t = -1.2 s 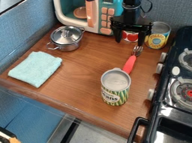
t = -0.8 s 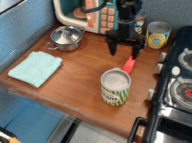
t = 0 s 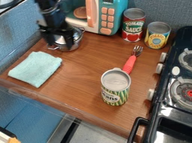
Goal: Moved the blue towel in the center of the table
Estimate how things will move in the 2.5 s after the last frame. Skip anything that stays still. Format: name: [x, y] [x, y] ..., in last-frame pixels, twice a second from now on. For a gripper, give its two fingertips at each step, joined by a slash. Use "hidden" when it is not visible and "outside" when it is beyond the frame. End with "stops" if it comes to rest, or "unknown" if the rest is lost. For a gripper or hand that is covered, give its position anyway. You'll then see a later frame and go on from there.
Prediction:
light blue towel: [35, 69] [36, 69] [36, 70] [54, 72] [84, 76] [86, 81]
green beans can: [116, 87] [116, 87] [116, 87] [116, 87] [116, 87] [117, 91]
black robot gripper: [51, 45]/[70, 50] [37, 60]/[54, 66] [40, 64]/[56, 70] [58, 68]/[75, 73] [87, 72]/[105, 76] [90, 76]/[109, 79]

